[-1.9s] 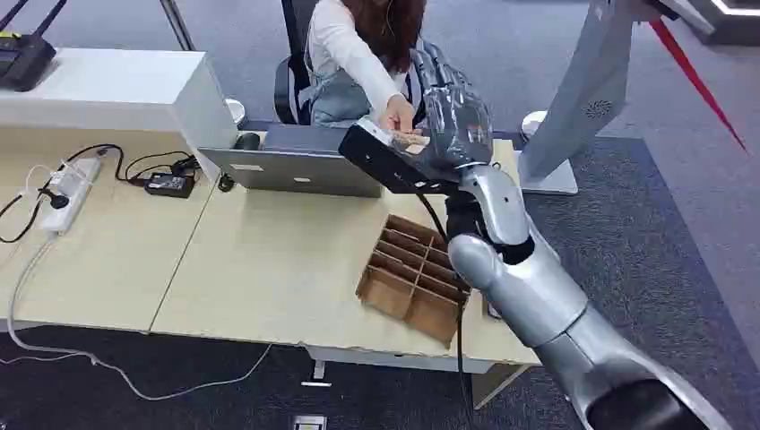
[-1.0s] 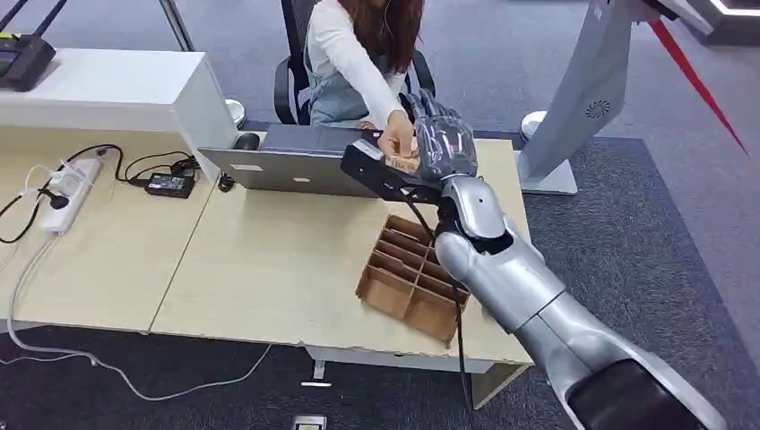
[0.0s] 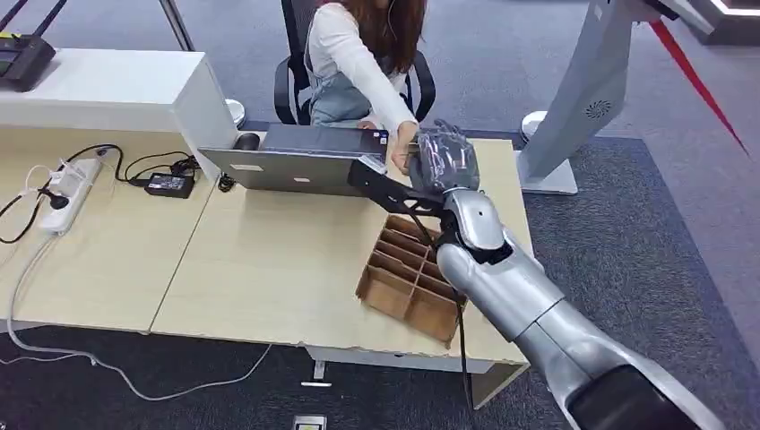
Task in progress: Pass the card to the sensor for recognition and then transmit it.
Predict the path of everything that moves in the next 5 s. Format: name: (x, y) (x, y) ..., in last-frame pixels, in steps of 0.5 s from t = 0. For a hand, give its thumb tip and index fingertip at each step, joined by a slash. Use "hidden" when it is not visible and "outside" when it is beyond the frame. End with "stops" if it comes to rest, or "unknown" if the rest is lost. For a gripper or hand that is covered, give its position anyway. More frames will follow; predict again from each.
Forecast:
yellow printed card: (413, 153) (413, 156) (412, 154) (468, 145) (603, 178) (589, 203) (575, 223) (561, 240) (555, 260) (560, 288) (562, 314)
gray five-fingered robot hand: (413, 156)/(419, 137) (410, 155)/(416, 138) (406, 152)/(413, 138) (464, 147)/(467, 131) (606, 181)/(602, 164) (590, 204)/(586, 189) (573, 224)/(571, 209) (556, 241)/(556, 227) (549, 261)/(552, 248) (557, 291)/(562, 279) (562, 317)/(567, 306)
human hand on the left: (411, 151)/(405, 170) (405, 93)/(407, 103) (350, 105)/(352, 112) (328, 122)/(324, 128) stops

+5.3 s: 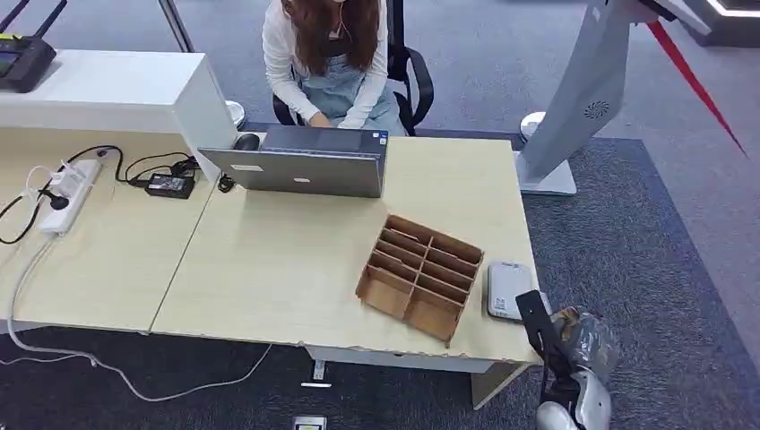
yellow printed card: (562, 321) (562, 319) (547, 251) (530, 168) (470, 102) (380, 98) (353, 116) (353, 91) (354, 67) hidden hidden
gray five-fingered robot hand: (561, 322)/(565, 311) (561, 320)/(566, 310) (545, 252)/(551, 240) (526, 168)/(532, 152) (470, 104)/(475, 86) (382, 102)/(385, 83) (347, 137)/(352, 105) (339, 159)/(348, 100) (331, 182)/(344, 95) (362, 200)/(385, 100) (404, 221)/(433, 107)
human hand on the left: (330, 120)/(327, 127) (329, 122)/(327, 128) (349, 109)/(349, 118) (374, 92)/(377, 105) (391, 84)/(399, 82) (373, 99)/(379, 87) (345, 110)/(342, 120) (348, 92)/(347, 92) (352, 74)/(352, 64) (344, 94)/(347, 94) (325, 115)/(323, 125)
human hand on the right: outside outside outside outside (360, 115)/(357, 126) outside outside outside outside outside (330, 120)/(325, 126)

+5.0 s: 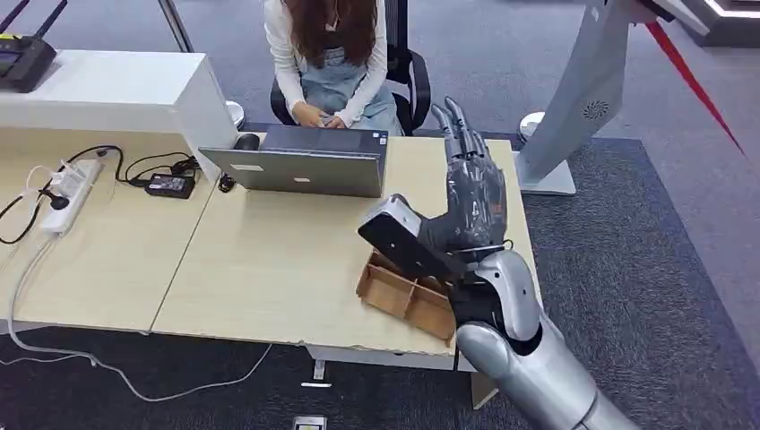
gray five-fingered robot hand: (404, 221)/(433, 107) (406, 249)/(435, 147) (401, 261)/(427, 173) (400, 270)/(429, 197) (401, 272)/(429, 203) (402, 273)/(430, 208) (405, 271)/(430, 214) (408, 268)/(426, 223) (413, 270)/(431, 228) (418, 271)/(436, 231) (427, 266)/(442, 233)

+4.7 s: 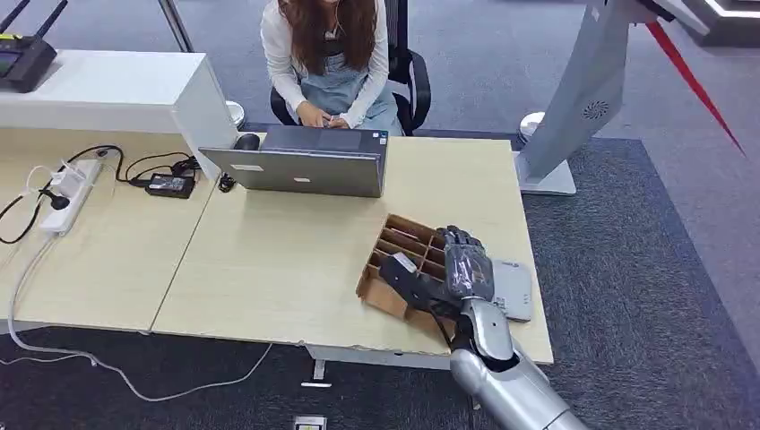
yellow printed card: hidden hidden (451, 245) (449, 243) (446, 241) (443, 239) (433, 215) (431, 198) (433, 169) (430, 143) (388, 92)
gray five-fingered robot hand: (420, 272)/(438, 230) (434, 261)/(445, 234) (447, 251)/(452, 238) (447, 248)/(450, 237) (445, 246)/(448, 234) (443, 244)/(446, 232) (433, 220)/(434, 208) (433, 204)/(433, 191) (435, 174)/(435, 161) (432, 147)/(433, 134) (390, 93)/(391, 79)
human hand on the left: (329, 115)/(323, 126) (329, 115)/(323, 126) (329, 115)/(323, 126) (329, 115)/(323, 126) (329, 115)/(323, 126) (329, 115)/(323, 126) (330, 115)/(324, 126) (331, 114)/(326, 125) (355, 84)/(358, 94) (387, 87)/(391, 96) (386, 91)/(392, 99)

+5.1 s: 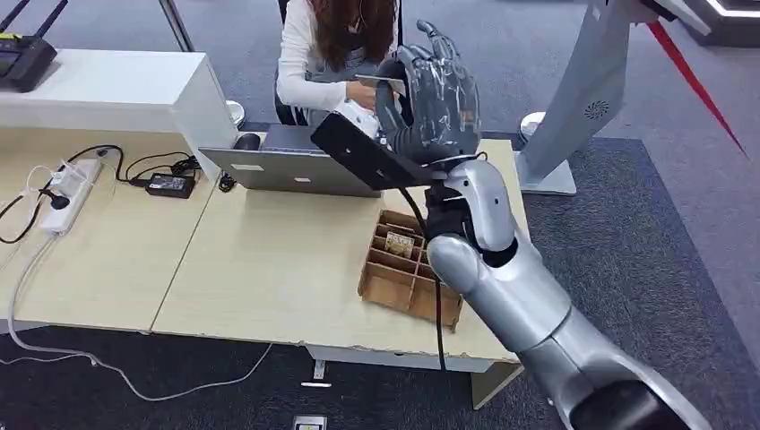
yellow printed card: (381, 84) (356, 90) (359, 112) (376, 121) (373, 125) (365, 127) (369, 131) (378, 138) (384, 138) (389, 137) (394, 139)
gray five-fingered robot hand: (384, 86)/(385, 71) (361, 92)/(362, 76) (360, 114)/(366, 99) (376, 124)/(381, 109) (374, 130)/(379, 113) (366, 133)/(370, 115) (370, 137)/(374, 119) (378, 143)/(382, 125) (384, 142)/(387, 125) (389, 141)/(393, 124) (383, 159)/(399, 102)
human hand on the left: (385, 91)/(392, 100) (333, 78)/(336, 90) (301, 79)/(304, 100) (348, 91)/(354, 123) (383, 105)/(377, 128) (385, 116)/(379, 133) (390, 117)/(383, 136) (399, 114)/(390, 139) (401, 124)/(390, 146) (400, 132)/(386, 154) (399, 132)/(393, 150)

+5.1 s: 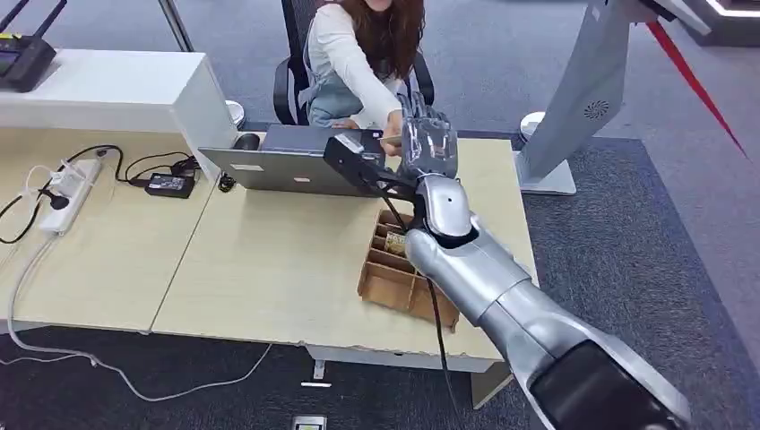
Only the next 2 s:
yellow printed card: (395, 139) (379, 113) (362, 87) (334, 120) hidden
gray five-fingered robot hand: (381, 163)/(400, 97) (363, 151)/(378, 89) (344, 140)/(355, 81) (343, 185)/(390, 99) (393, 217)/(447, 144)
human hand on the left: (399, 132)/(394, 150) (376, 107)/(372, 121) (353, 83)/(349, 93) (326, 117)/(323, 126) (330, 119)/(325, 127)

